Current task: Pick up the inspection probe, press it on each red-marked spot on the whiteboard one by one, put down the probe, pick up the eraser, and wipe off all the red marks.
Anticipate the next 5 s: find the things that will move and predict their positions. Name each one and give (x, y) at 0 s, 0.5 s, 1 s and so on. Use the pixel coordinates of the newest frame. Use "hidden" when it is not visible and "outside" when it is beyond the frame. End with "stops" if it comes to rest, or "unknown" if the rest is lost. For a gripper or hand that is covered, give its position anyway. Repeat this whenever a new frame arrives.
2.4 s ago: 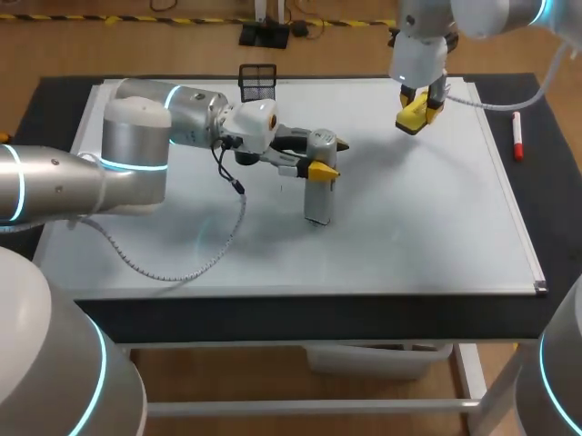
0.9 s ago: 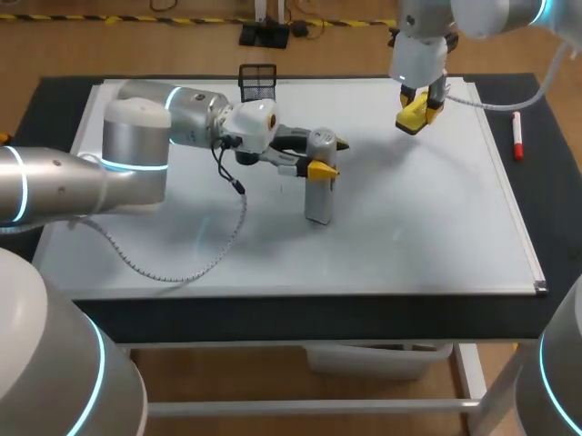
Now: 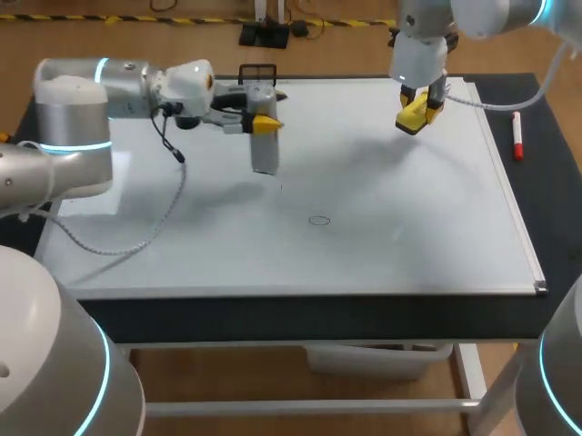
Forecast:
gray inspection probe: (263, 128) (223, 116) (198, 111) (190, 111) stops
yellow whiteboard eraser: (417, 113) (417, 113) (417, 113) (415, 115) (395, 130) (359, 155) (325, 183) (309, 204) (304, 211) (301, 217) (305, 219)
robot's left gripper: (278, 108) (232, 90) (208, 87) (199, 86) stops
robot's right gripper: (420, 113) (420, 113) (420, 113) (420, 113) (399, 129) (368, 152) (324, 182) (311, 203) (305, 210) (302, 217) (307, 219)

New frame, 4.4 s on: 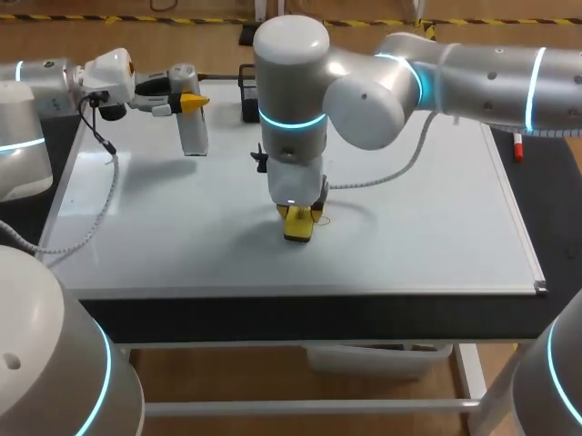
yellow whiteboard eraser: (300, 217) (304, 219) (314, 218) (330, 219) (336, 209) (337, 185) (339, 179) (346, 148) (346, 118) (338, 104) (327, 103)
robot's right gripper: (302, 216) (305, 219) (315, 218) (334, 219) (338, 206) (340, 183) (339, 179) (349, 147) (349, 114) (340, 101) (328, 101)

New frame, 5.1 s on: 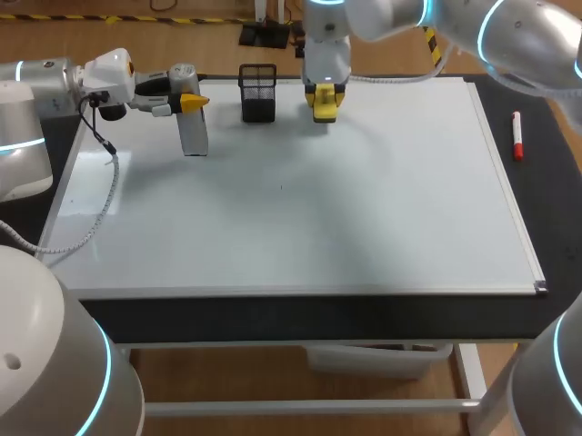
gray inspection probe: (189, 111) (189, 111) (189, 111) (189, 111) (189, 111) (189, 111) (189, 111) (189, 111) (190, 109) (196, 94) (212, 55)
robot's left gripper: (199, 86) (199, 86) (199, 86) (199, 86) (199, 86) (199, 86) (199, 86) (199, 86) (199, 86) (204, 71) (224, 27)
robot's right gripper: (326, 102) (324, 107) (324, 110) (326, 109) (337, 99) (352, 83) (370, 75) (386, 54) (392, 53) stops

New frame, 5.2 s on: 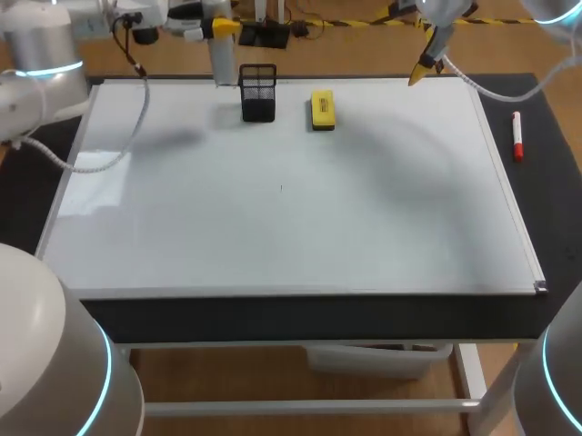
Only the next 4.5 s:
gray inspection probe: (220, 37) (242, 29) (252, 34) (255, 40) (256, 50) (257, 59) (257, 66) (257, 70) stops
robot's left gripper: (233, 10) (255, 2) (261, 7) (266, 14) (265, 23) (268, 36) (269, 41) stops

